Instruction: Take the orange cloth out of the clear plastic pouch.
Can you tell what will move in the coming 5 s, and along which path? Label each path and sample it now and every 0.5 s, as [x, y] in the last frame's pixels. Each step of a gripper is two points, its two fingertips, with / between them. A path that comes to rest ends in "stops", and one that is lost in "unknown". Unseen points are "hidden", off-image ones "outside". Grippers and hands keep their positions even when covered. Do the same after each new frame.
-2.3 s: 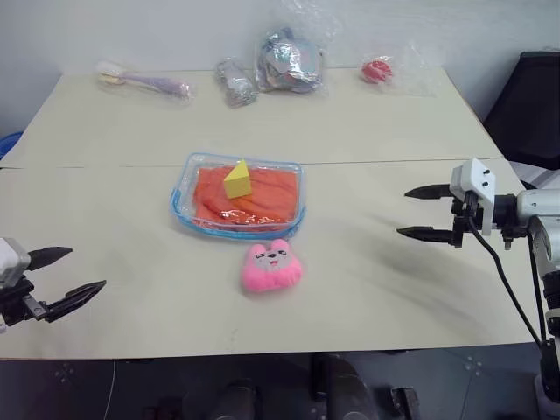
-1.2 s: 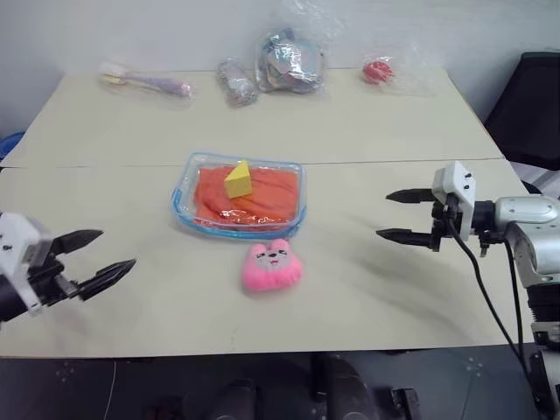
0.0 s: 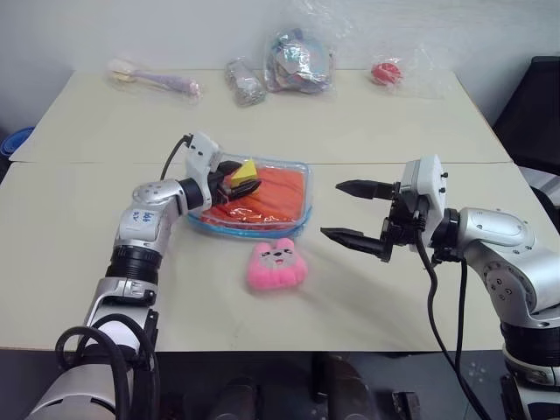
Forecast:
yellow triangular block: [244, 178] [185, 170] [81, 217] [19, 252] stops
clear pouch with blue trim: [246, 195] [242, 196] [244, 196] [246, 195] [244, 195] [240, 195] [240, 198] [235, 222] [233, 231] stops
orange cloth: [251, 196] [247, 197] [249, 197] [251, 196] [249, 197] [245, 197] [245, 200] [241, 223] [239, 232] stops
pink plush toy: [277, 266] [272, 267] [274, 266] [277, 266] [274, 266] [271, 267] [271, 272] [271, 298] [271, 308] stops
left gripper: [242, 165]/[261, 182] [182, 160]/[199, 170] [77, 213]/[99, 208] [33, 214]/[67, 219] [114, 167]/[145, 205] [190, 194]/[193, 225] [196, 215]/[196, 225] [190, 245]/[189, 252] [184, 250]/[188, 271] [232, 272]/[236, 304] [270, 287]/[272, 319]
right gripper: [335, 186]/[320, 229] [323, 184]/[311, 229] [305, 186]/[299, 234] [295, 190]/[293, 238] [303, 192]/[298, 239] [313, 192]/[304, 239] [319, 193]/[308, 240] [319, 207]/[314, 254] [320, 214]/[317, 260] [325, 221]/[324, 269] [321, 231]/[324, 280]

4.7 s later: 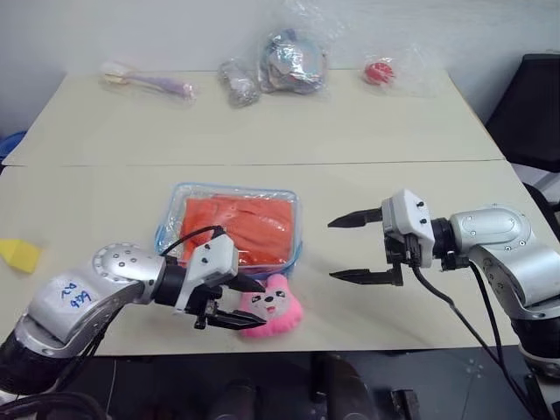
clear pouch with blue trim: [233, 231] [233, 231] [232, 230] [230, 229] [229, 229] [233, 228] [242, 226] [250, 225] [254, 225] [256, 225] [263, 223]
orange cloth: [239, 232] [239, 232] [238, 232] [237, 231] [236, 230] [240, 230] [249, 229] [257, 228] [260, 227] [263, 227] [268, 224]
pink plush toy: [271, 308] [274, 307] [272, 307] [268, 306] [264, 305] [235, 298] [193, 288] [151, 278] [143, 274] [143, 269] [149, 269]
left gripper: [265, 290]/[267, 322] [274, 286]/[275, 316] [271, 289]/[273, 316] [266, 293]/[268, 311] [262, 296]/[263, 306] [231, 288]/[234, 299] [188, 277]/[194, 290] [146, 266]/[155, 282] [154, 246]/[164, 275] [180, 214]/[185, 255] [204, 219]/[207, 246]
right gripper: [327, 226]/[329, 274] [317, 234]/[320, 283] [307, 239]/[311, 279] [296, 246]/[300, 271] [286, 254]/[290, 262] [290, 252]/[295, 261] [302, 246]/[306, 261] [314, 240]/[318, 262] [315, 229]/[318, 269] [315, 216]/[312, 266] [313, 220]/[309, 270]

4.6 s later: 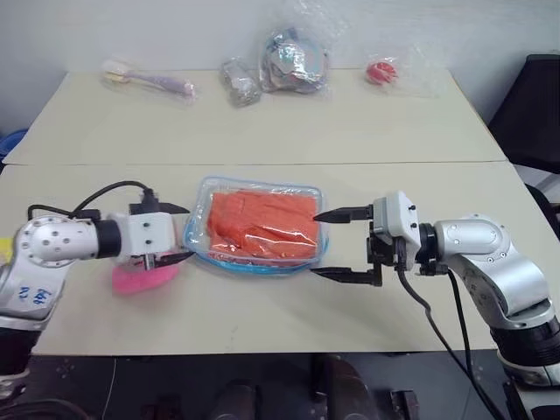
clear pouch with blue trim: [256, 225] [265, 223] [274, 220] [293, 216] [295, 215] [293, 212] [281, 201] [282, 203] [284, 205] [290, 204] [298, 204]
orange cloth: [263, 227] [270, 224] [277, 220] [293, 215] [295, 215] [293, 212] [283, 200] [285, 202] [287, 204] [310, 227] [341, 255]
pink plush toy: [145, 269] [150, 269] [156, 269] [187, 258] [189, 255] [191, 254] [195, 253] [195, 253] [195, 253] [197, 253] [200, 252]
left gripper: [191, 212]/[195, 253] [208, 220]/[210, 244] [225, 229]/[224, 235] [249, 223]/[250, 230] [253, 224]/[255, 230] [256, 223]/[258, 229] [262, 225]/[263, 231] [261, 226]/[263, 232] [261, 227]/[263, 233] [260, 223]/[262, 229] [259, 219]/[262, 225]
right gripper: [312, 219]/[310, 270] [313, 220]/[309, 270] [313, 222]/[308, 271] [308, 243]/[305, 254] [317, 228]/[309, 247] [312, 227]/[307, 243] [308, 215]/[299, 231] [306, 217]/[299, 229] [301, 220]/[296, 229] [323, 223]/[322, 229] [359, 224]/[360, 229]

